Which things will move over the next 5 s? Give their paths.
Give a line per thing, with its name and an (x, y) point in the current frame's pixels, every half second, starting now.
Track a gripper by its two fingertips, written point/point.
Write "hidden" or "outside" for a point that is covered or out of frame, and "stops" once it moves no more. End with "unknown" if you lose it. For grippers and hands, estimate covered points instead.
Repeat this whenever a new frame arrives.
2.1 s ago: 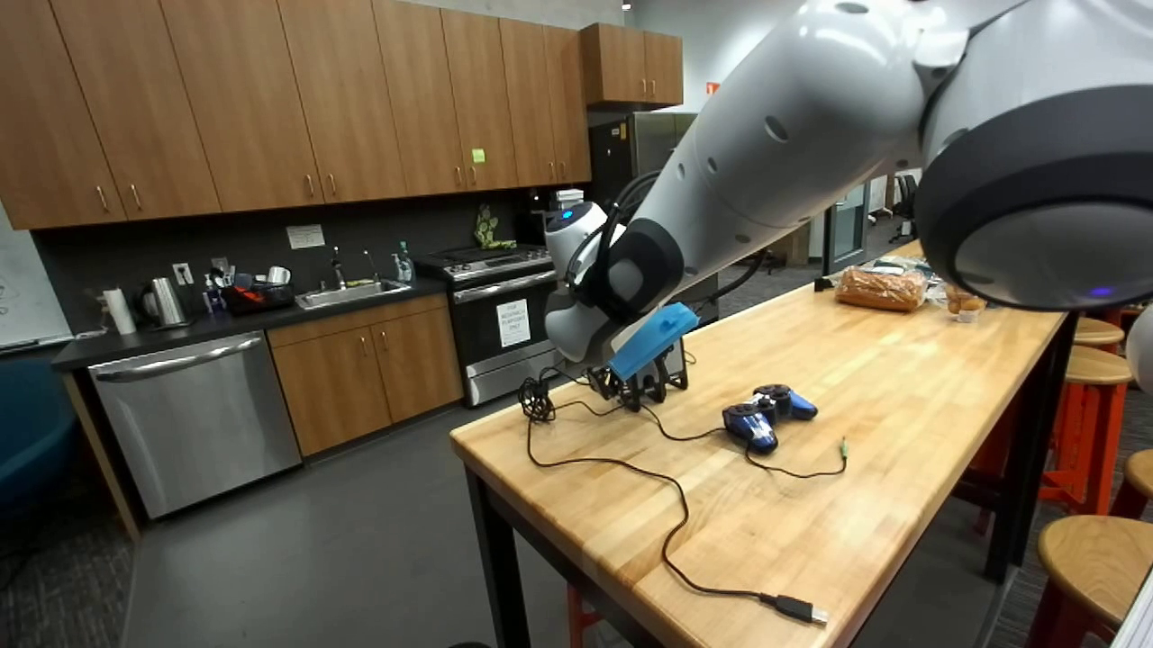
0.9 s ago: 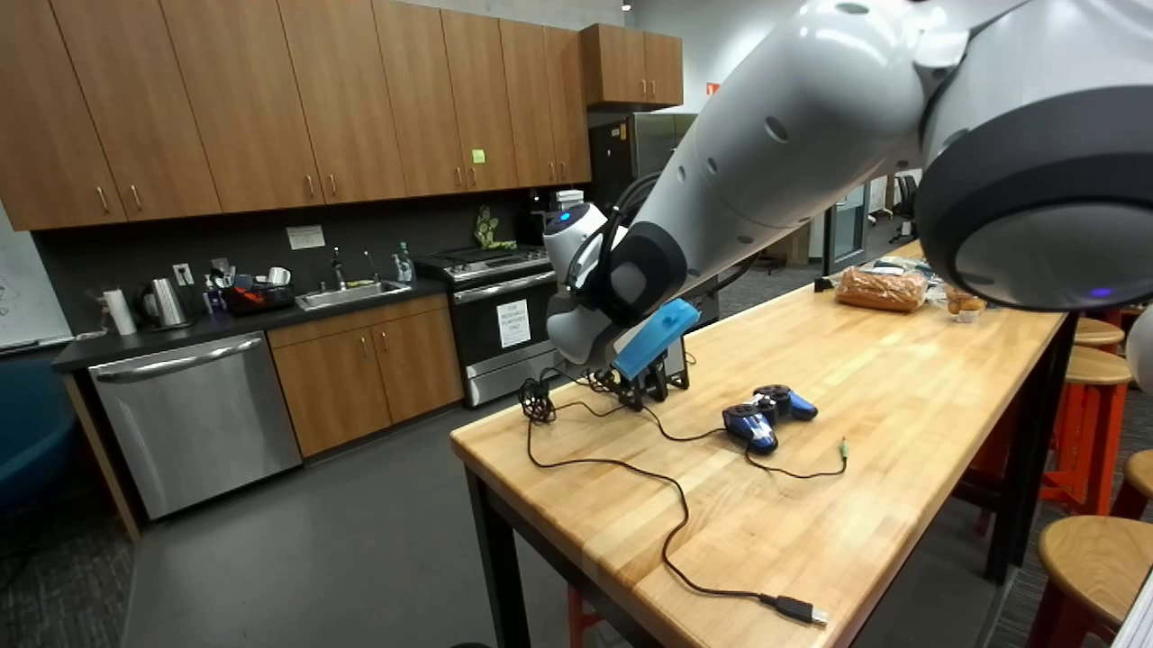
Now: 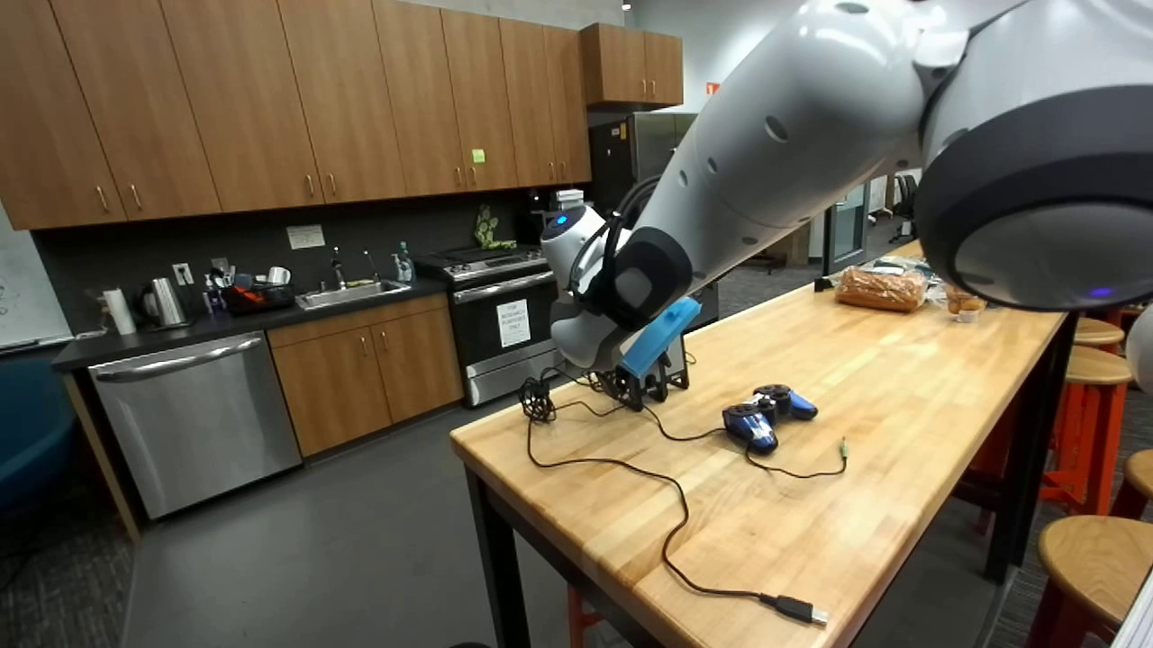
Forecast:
gripper: (666, 364)/(635, 398) (662, 372)/(645, 393) (660, 376)/(650, 389) (668, 364)/(644, 396) (670, 355)/(645, 394) (698, 285)/(679, 321) (720, 308)/(708, 343) (733, 344)/(719, 377) (714, 373)/(698, 401) (699, 361)/(682, 388) (696, 356)/(683, 385)

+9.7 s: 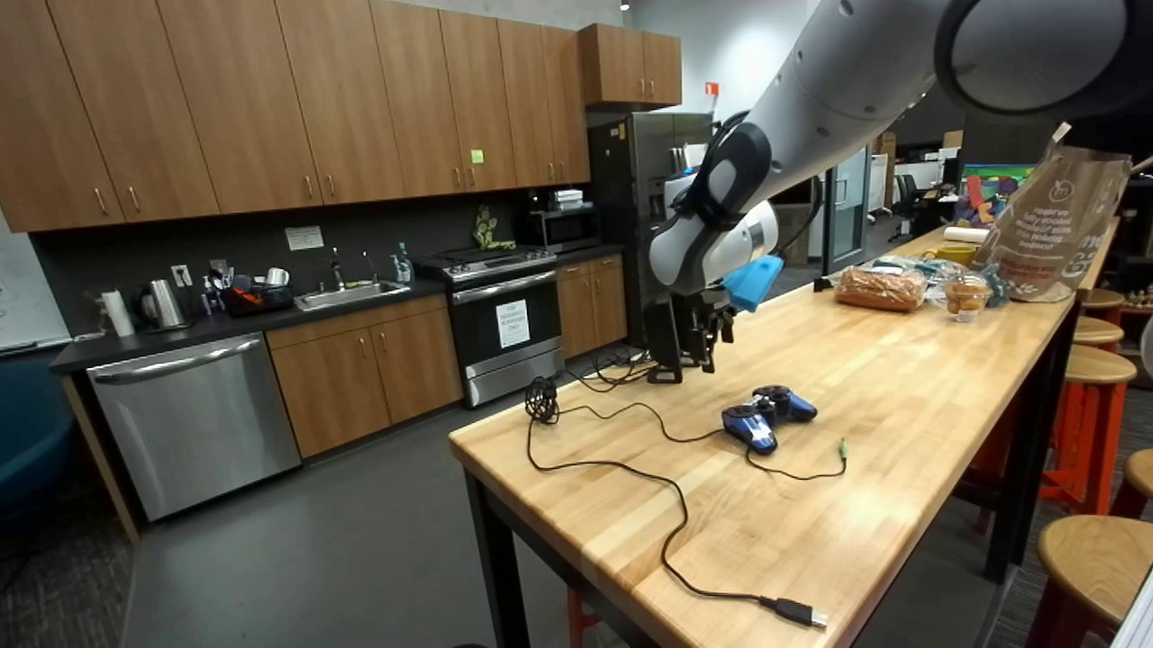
gripper: (727, 342)/(710, 370) (763, 327)/(749, 351) (758, 352)/(733, 363) (736, 347)/(705, 348) (753, 354)/(716, 346) (735, 366)/(697, 347) (723, 362)/(686, 340) (742, 362)/(704, 342) stops

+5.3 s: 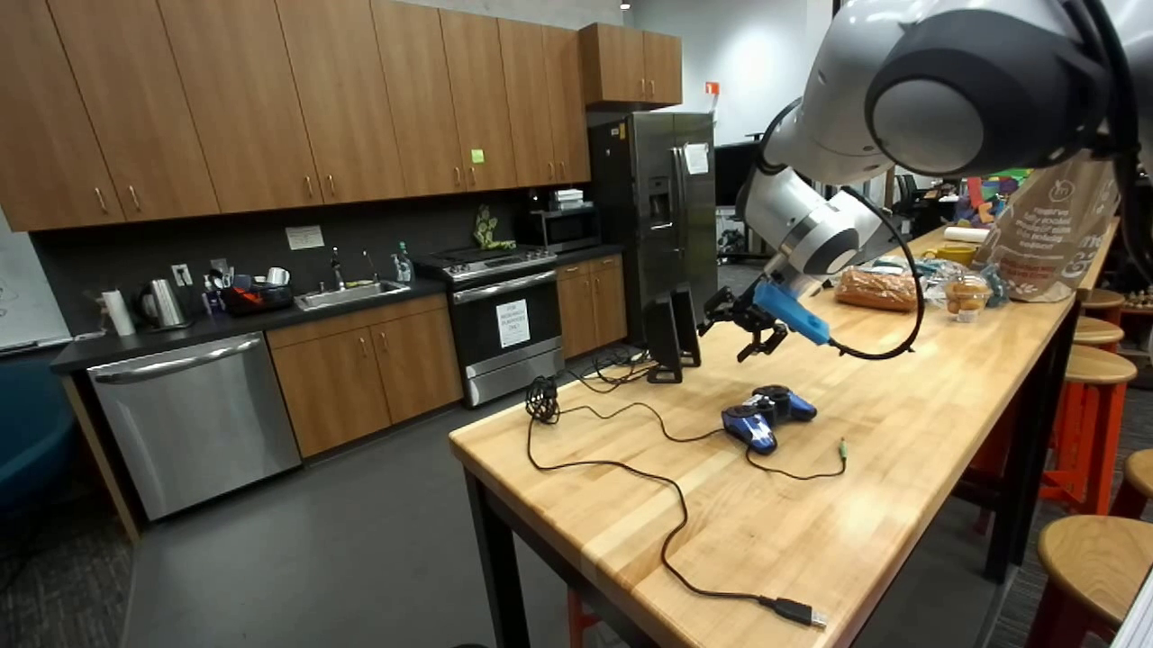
gripper: (737, 358)/(701, 335) (732, 367)/(698, 340) (723, 376)/(691, 345) (714, 374)/(685, 340) (712, 371)/(685, 337) (712, 372)/(686, 340) (707, 371)/(684, 341) (699, 366)/(682, 341) stops

